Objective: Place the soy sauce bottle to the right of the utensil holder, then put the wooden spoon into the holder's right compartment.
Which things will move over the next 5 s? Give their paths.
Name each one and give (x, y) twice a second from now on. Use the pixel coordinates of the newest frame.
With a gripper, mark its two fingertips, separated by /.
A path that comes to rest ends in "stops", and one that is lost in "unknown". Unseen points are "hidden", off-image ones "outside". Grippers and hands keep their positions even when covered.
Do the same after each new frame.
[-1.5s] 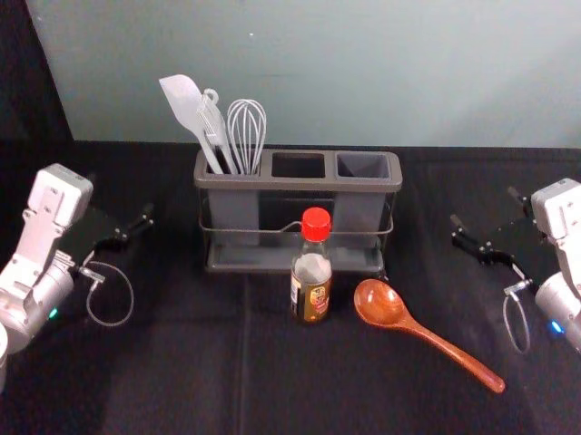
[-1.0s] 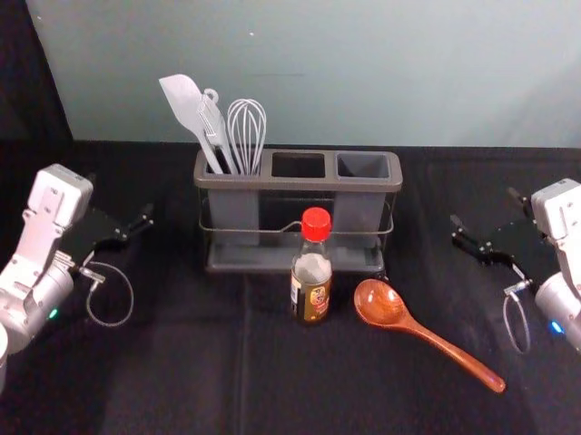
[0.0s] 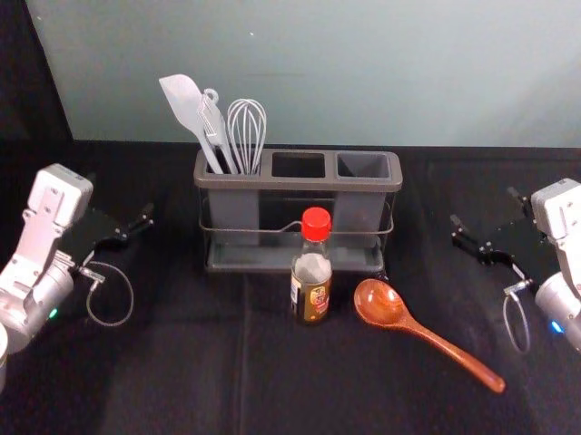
robot's right gripper: (454, 222)/(507, 195) (454, 222)/(507, 195) (454, 222)/(507, 195) (454, 222)/(507, 195) (454, 222)/(507, 195) (450, 243)/(503, 210) (412, 286)/(462, 246) (340, 283)/(385, 240) (303, 252)/(349, 212) (282, 239)/(327, 200) (285, 229)/(312, 206)

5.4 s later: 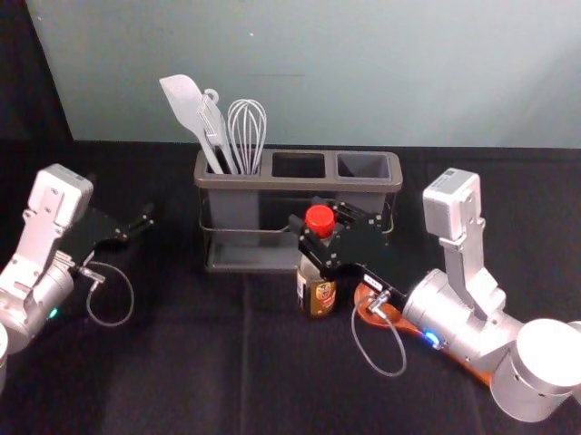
soy sauce bottle with red cap: (317, 265) (354, 259) (432, 266) (443, 241) (443, 220) (430, 211) (423, 213) (415, 216) stops
robot's right gripper: (293, 223)/(311, 207) (335, 213)/(354, 199) (420, 214)/(440, 202) (454, 195)/(475, 186) (432, 169)/(452, 160) (427, 160)/(446, 154) (420, 162)/(439, 156) (421, 143)/(462, 130) (431, 170)/(482, 148) (398, 245)/(445, 212) (372, 287)/(414, 253)

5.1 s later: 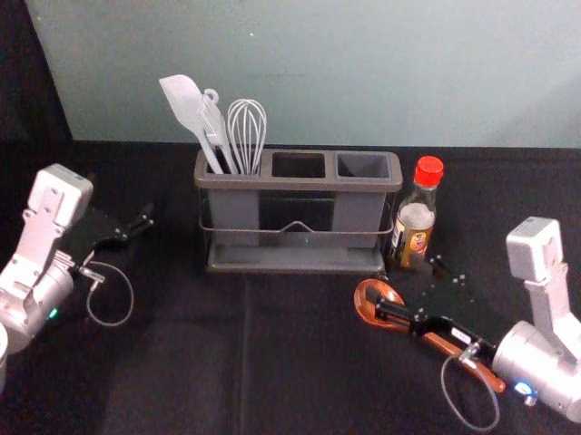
robot's right gripper: (368, 294)/(410, 260) (368, 297)/(409, 263) (368, 295)/(410, 261) (363, 314)/(403, 278) (366, 315)/(406, 279) (354, 315)/(392, 281) (351, 316)/(390, 282) (353, 320)/(391, 285) (350, 323)/(387, 287) (350, 323)/(388, 287) (354, 319)/(386, 290)

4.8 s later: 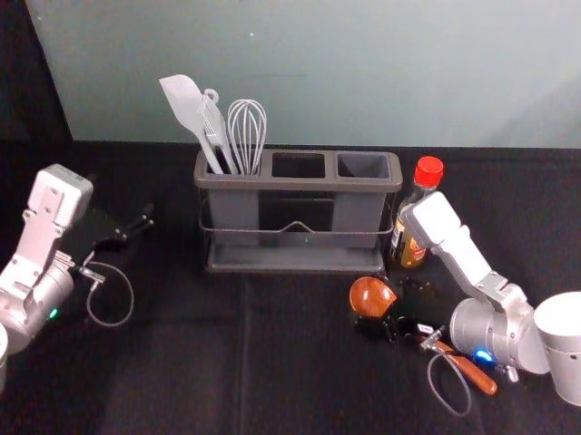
wooden spoon: (414, 330) (420, 331) (427, 331) (425, 303) (427, 265) (435, 250) (434, 250) (418, 213) (392, 152) (366, 90) (353, 78)
robot's right gripper: (353, 319)/(386, 290) (354, 319)/(387, 290) (362, 321)/(393, 287) (354, 304)/(386, 265) (371, 234)/(415, 193) (375, 230)/(421, 190) (375, 230)/(420, 189) (371, 195)/(418, 156) (326, 111)/(373, 77) (311, 46)/(358, 20) (296, 32)/(341, 5)

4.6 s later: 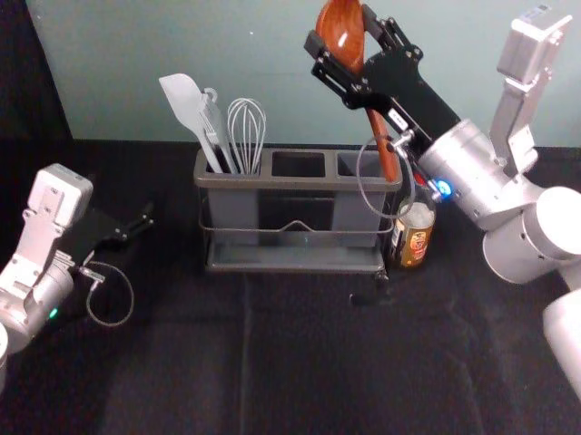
wooden spoon: (360, 78) (352, 78) (343, 79) (342, 93) (347, 110) (350, 169) stops
robot's right gripper: (309, 41)/(355, 15) (293, 32)/(337, 4) (287, 39)/(331, 12) (291, 65)/(333, 37) (296, 80)/(340, 51) (301, 79)/(351, 47) (308, 79)/(360, 46) (386, 59)/(446, 29) (484, 72)/(554, 47) (495, 116)/(561, 94) (478, 165)/(538, 142)

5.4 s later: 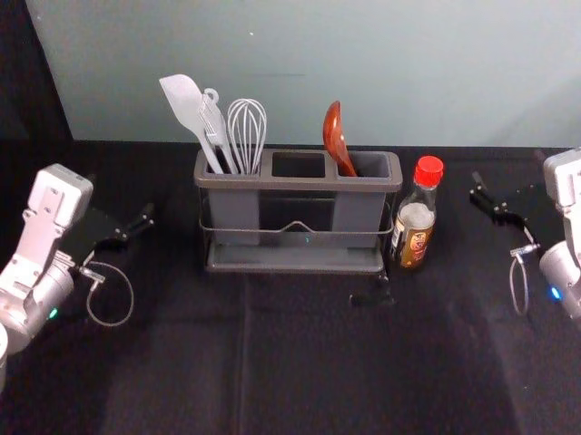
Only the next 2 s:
robot's right gripper: (475, 180)/(533, 158) (478, 177)/(537, 156) (476, 170)/(535, 151) (462, 182)/(518, 161) (459, 188)/(514, 166)

